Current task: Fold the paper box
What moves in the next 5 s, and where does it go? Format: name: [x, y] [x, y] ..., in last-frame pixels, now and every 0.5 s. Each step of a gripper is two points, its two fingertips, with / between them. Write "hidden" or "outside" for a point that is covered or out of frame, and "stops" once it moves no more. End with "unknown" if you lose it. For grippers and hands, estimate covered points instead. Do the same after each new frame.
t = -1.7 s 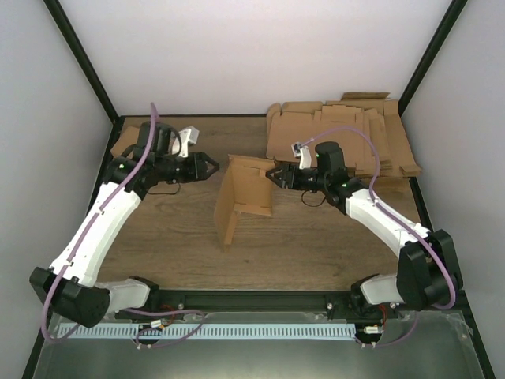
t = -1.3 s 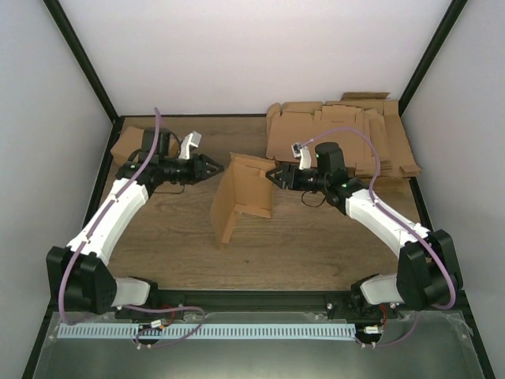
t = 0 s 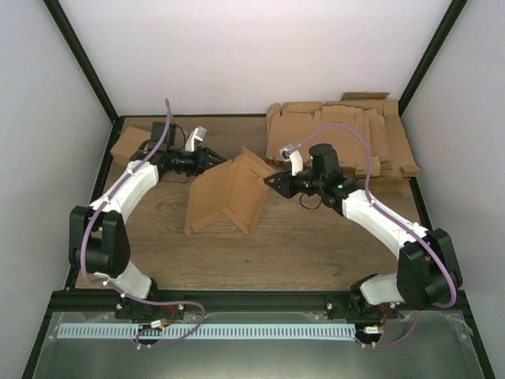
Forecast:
robot's left gripper: [220, 164]/[225, 161] [205, 157]/[209, 154] [213, 170]/[216, 168] [218, 170]/[221, 169] stops
robot's right gripper: [265, 181]/[267, 179] [260, 173]/[260, 173] [257, 175]/[257, 175] [256, 177]/[257, 175] [255, 182]/[260, 173] [251, 186]/[257, 175] [254, 184]/[263, 169] [249, 147]/[261, 136] [255, 179]/[269, 168] [251, 191]/[265, 179] [250, 185]/[265, 176]

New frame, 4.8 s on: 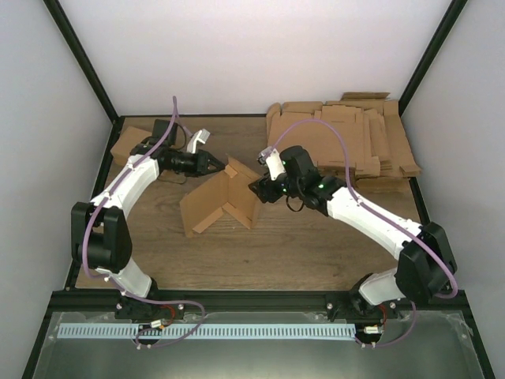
robot's left gripper: [221, 168]/[223, 167] [221, 168]/[224, 167] [221, 168]/[224, 167] [221, 168]/[224, 167] [221, 168]/[224, 167] [220, 168]/[223, 167] [207, 165]/[218, 165] [199, 165]/[219, 176] [196, 169]/[210, 181] [199, 173]/[202, 176] [202, 175]/[203, 176]
robot's right gripper: [250, 187]/[265, 176] [252, 185]/[264, 177] [244, 179]/[262, 165] [255, 159]/[267, 153] [244, 188]/[253, 179] [240, 190]/[252, 177] [242, 189]/[253, 176] [241, 187]/[252, 174] [241, 187]/[253, 174] [242, 184]/[254, 171] [245, 185]/[257, 172]

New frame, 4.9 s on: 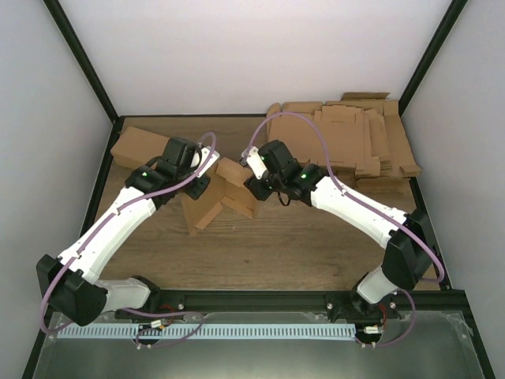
brown cardboard box being folded: [219, 193] [223, 193] [226, 189] [236, 188] [238, 207] [239, 208] [240, 207] [243, 206] [248, 205] [252, 204] [256, 206]
robot's left gripper: [202, 175]/[202, 176] [208, 177]/[208, 177] [213, 174]/[215, 175] [206, 153]/[226, 166] [203, 179]/[227, 194] [221, 190]/[227, 194] [224, 193]/[224, 193] [225, 191]/[225, 191] [224, 190]/[224, 190] [226, 193]/[227, 194] [229, 195]/[229, 196]
robot's right gripper: [245, 185]/[257, 172] [244, 184]/[252, 172] [247, 176]/[253, 168] [259, 181]/[265, 176] [266, 209]/[270, 207] [266, 212]/[274, 209] [263, 214]/[276, 206] [261, 201]/[279, 192] [269, 196]/[286, 190] [280, 182]/[294, 181] [301, 171]/[310, 175]

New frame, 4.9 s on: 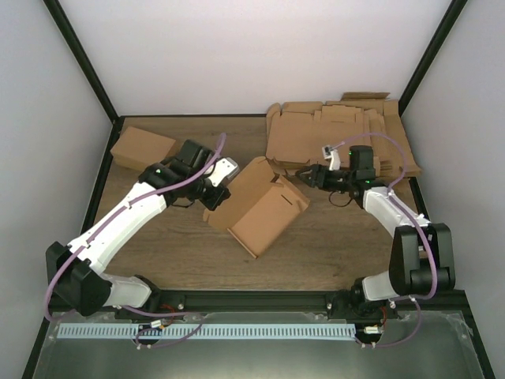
brown cardboard box being folded: [256, 206] [256, 207] [253, 210] [250, 215] [251, 220] [251, 223] [251, 223] [251, 226] [250, 227] [251, 220] [252, 212]
robot's left gripper: [228, 195]/[228, 195] [229, 196]/[230, 196] [229, 196]/[230, 196] [229, 199]/[230, 199] [233, 205]/[233, 205] [237, 207]/[237, 208] [237, 204]/[238, 205] [238, 202]/[240, 203] [231, 196]/[242, 206] [199, 196]/[226, 204] [188, 197]/[216, 199]
robot's right gripper: [296, 174]/[306, 177] [296, 185]/[301, 188] [288, 199]/[291, 201] [280, 207]/[286, 208] [276, 217]/[284, 216] [274, 222]/[282, 218] [277, 221]/[278, 221] [271, 225]/[281, 219] [272, 221]/[283, 217] [279, 225]/[284, 223] [282, 216]/[284, 215]

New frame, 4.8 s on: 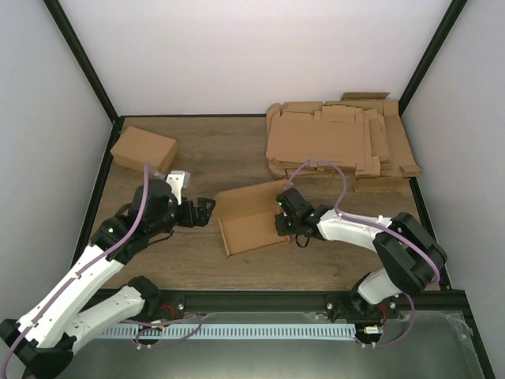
robot's left gripper: [187, 200]/[215, 202] [195, 194]/[220, 196] [200, 192]/[218, 192] [211, 195]/[222, 195] [211, 193]/[223, 194] [213, 190]/[225, 191] [223, 193]/[224, 193] [228, 198]/[228, 198] [228, 206]/[229, 206] [229, 215]/[231, 215] [230, 219]/[235, 218]
robot's right gripper: [281, 222]/[282, 222] [276, 211]/[293, 210] [287, 189]/[304, 186] [283, 180]/[295, 176] [280, 185]/[289, 181] [284, 186]/[293, 183] [287, 186]/[290, 186] [288, 195]/[291, 195] [288, 202]/[292, 203] [286, 212]/[294, 214] [282, 215]/[291, 218]

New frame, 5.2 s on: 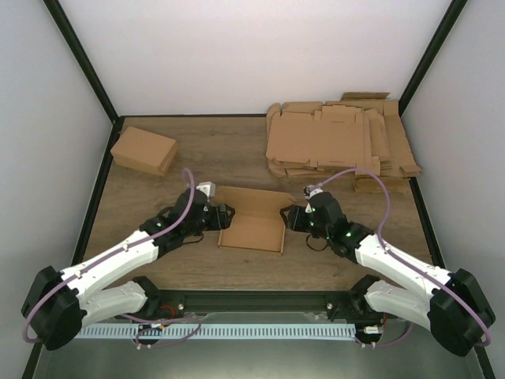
brown cardboard box being folded: [254, 219] [254, 219] [256, 219] [257, 220] [259, 221] [264, 220] [266, 218] [263, 204] [260, 195] [261, 202] [261, 207]
robot's left gripper: [217, 212]/[234, 211] [210, 202]/[230, 205] [222, 201]/[230, 202] [228, 202]/[230, 202] [230, 203]/[231, 203] [232, 204]/[232, 204] [235, 205]/[236, 205] [233, 191]/[233, 191] [232, 190]/[232, 190] [233, 191]/[234, 191] [218, 203]/[239, 203]
robot's right gripper: [281, 211]/[293, 213] [275, 209]/[294, 206] [279, 209]/[291, 208] [279, 208]/[291, 209] [285, 210]/[297, 212] [289, 212]/[302, 213] [294, 211]/[298, 212] [290, 193]/[293, 194] [287, 191]/[289, 192] [287, 193]/[290, 193] [286, 199]/[288, 199]

